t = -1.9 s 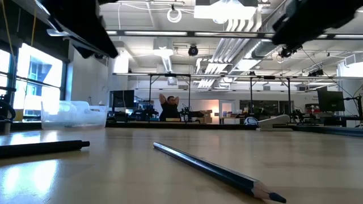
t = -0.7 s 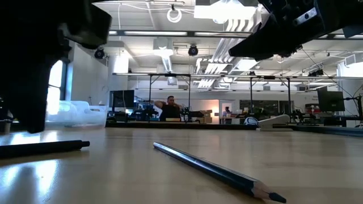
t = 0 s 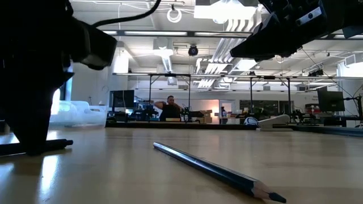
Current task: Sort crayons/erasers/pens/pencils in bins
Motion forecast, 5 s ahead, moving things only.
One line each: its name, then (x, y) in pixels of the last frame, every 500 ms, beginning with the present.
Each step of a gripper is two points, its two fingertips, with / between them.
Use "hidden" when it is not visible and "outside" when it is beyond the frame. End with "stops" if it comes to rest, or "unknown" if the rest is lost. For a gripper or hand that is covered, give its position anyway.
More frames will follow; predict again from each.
black pen: (27, 148) (37, 148) (56, 108) (98, 63) (89, 92) hidden hidden hidden hidden hidden hidden
robot's left gripper: (36, 150)/(39, 155) (46, 158)/(45, 161) (95, 111)/(95, 111) (111, 61)/(111, 61) (99, 88)/(99, 88) (92, 101)/(94, 101) (94, 98)/(97, 100) (137, 72)/(137, 72) (135, 44)/(135, 44) (129, 49)/(129, 49) (129, 48)/(129, 48)
robot's right gripper: (231, 53)/(231, 53) (230, 53)/(230, 53) (231, 53)/(231, 53) (231, 54)/(231, 54) (232, 56)/(232, 56) (232, 56)/(232, 56) (232, 58)/(232, 58) (234, 76)/(234, 76) (230, 53)/(230, 53) (230, 69)/(230, 69) (231, 111)/(244, 118)

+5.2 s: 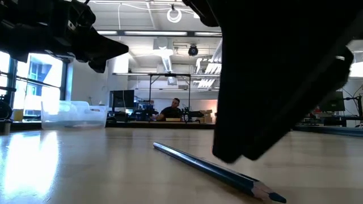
dark blue colored pencil: (220, 172) (221, 168) (204, 150) (168, 105) (145, 51) (127, 8) (126, 8) (131, 22) hidden hidden hidden
robot's left gripper: (129, 49)/(129, 49) (128, 50)/(128, 50) (120, 49)/(119, 45) (120, 53)/(115, 37) (120, 14)/outside outside outside outside (132, 16)/(132, 16) outside outside
robot's right gripper: (224, 146)/(246, 148) (258, 183)/(264, 177) (226, 164)/(226, 163) (180, 102)/(181, 102) (151, 31)/(151, 32) (132, 13)/(132, 13) (132, 12)/(132, 12) (112, 10)/(136, 22) (192, 36)/(205, 38) (236, 84)/(236, 83) (221, 81)/(221, 81)

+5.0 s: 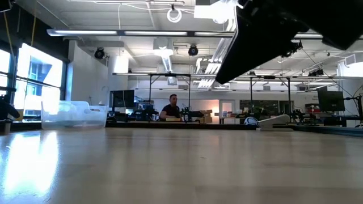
robot's left gripper: outside outside outside outside (118, 0)/outside (182, 8)/(182, 8) (170, 40)/(170, 40) (142, 45)/(142, 45) (124, 49)/(124, 49) (117, 56)/(117, 56) (106, 56)/(106, 56)
robot's right gripper: (221, 81)/(221, 81) (213, 91)/(213, 91) (213, 82)/(213, 82) (229, 58)/(229, 58) (223, 59)/(223, 59) (221, 63)/(221, 63) (213, 71)/(213, 71) (229, 75)/(229, 75) (254, 73)/(254, 73) (275, 71)/(275, 71) (279, 69)/(279, 69)

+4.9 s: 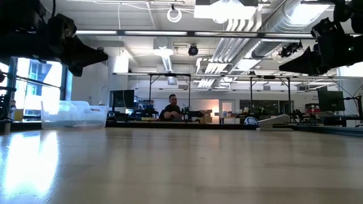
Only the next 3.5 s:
robot's left gripper: (109, 58)/(109, 58) (99, 53)/(99, 53) stops
robot's right gripper: (279, 70)/(279, 70) (276, 59)/(276, 59) (275, 62)/(275, 62) stops

